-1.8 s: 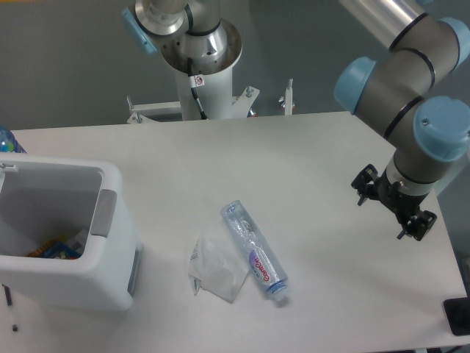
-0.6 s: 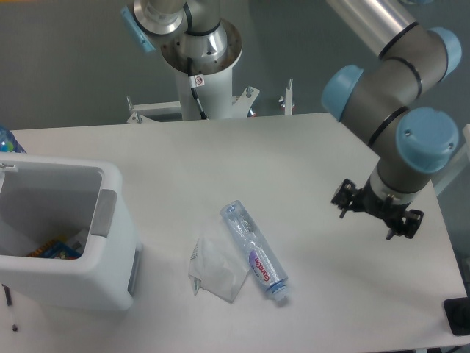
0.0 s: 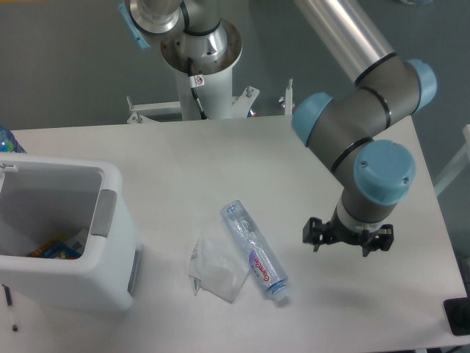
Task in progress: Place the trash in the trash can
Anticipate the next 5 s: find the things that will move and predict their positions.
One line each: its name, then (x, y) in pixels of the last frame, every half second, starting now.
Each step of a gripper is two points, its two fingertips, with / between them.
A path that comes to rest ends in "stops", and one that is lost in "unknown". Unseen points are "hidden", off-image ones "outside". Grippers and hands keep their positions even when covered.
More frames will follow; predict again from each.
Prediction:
clear plastic bottle: (255, 251) (255, 251) (255, 251) (255, 251) (255, 251) (255, 251) (255, 251) hidden (256, 254) (268, 259) (281, 264)
gripper: (363, 253)/(317, 248) (342, 265)/(298, 269) (318, 270)/(275, 276) (320, 285)/(280, 298) (311, 287)/(271, 300) (308, 288)/(269, 301) (301, 291)/(273, 302) (289, 296)/(284, 297) (287, 299)/(287, 299) (305, 323)/(305, 323) (310, 320)/(310, 320)

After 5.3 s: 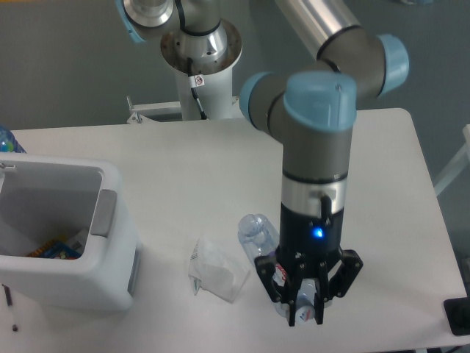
clear plastic bottle: (278, 265) (226, 249) (160, 227) (89, 208) (45, 210) (36, 226) (44, 231) (55, 230) hidden hidden hidden
gripper: (304, 322)/(304, 322) (260, 302)/(260, 302) (159, 272)/(159, 272) (62, 236)/(62, 236) (6, 243)/(6, 243) outside outside (14, 288)/outside (58, 293)/outside (232, 295)/(168, 287) (273, 275)/(224, 277)

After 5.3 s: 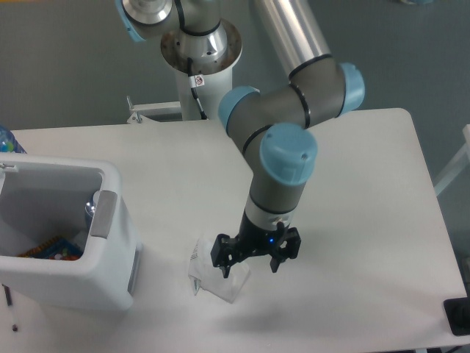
white plastic wrapper: (217, 270) (217, 270) (217, 270) (221, 273) (227, 278) (234, 285) (244, 295) (253, 304) (259, 303) (239, 293) (186, 274)
gripper: (272, 269)/(227, 274) (251, 270)/(209, 275) (240, 272)/(202, 278) (224, 279)/(213, 282) (219, 282)/(219, 282) (223, 285)/(223, 285) (236, 297)/(236, 297) (248, 305)/(248, 305) (252, 310)/(252, 310) (247, 294)/(247, 294) (177, 264)/(177, 264)

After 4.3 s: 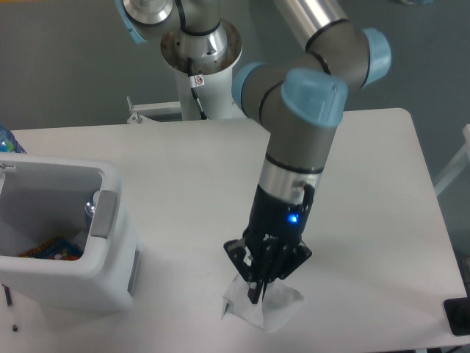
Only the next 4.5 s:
white plastic wrapper: (262, 302) (209, 282) (138, 266) (87, 245) (62, 231) (69, 235) stops
gripper: (256, 299)/(256, 299) (216, 277)/(216, 277) (120, 252)/(120, 252) (51, 221)/(51, 221) (57, 223)/(14, 208) (72, 222)/(5, 197) (156, 231)/(92, 211) (253, 234)/(192, 219) (357, 215)/(307, 208) (382, 216)/(334, 205)

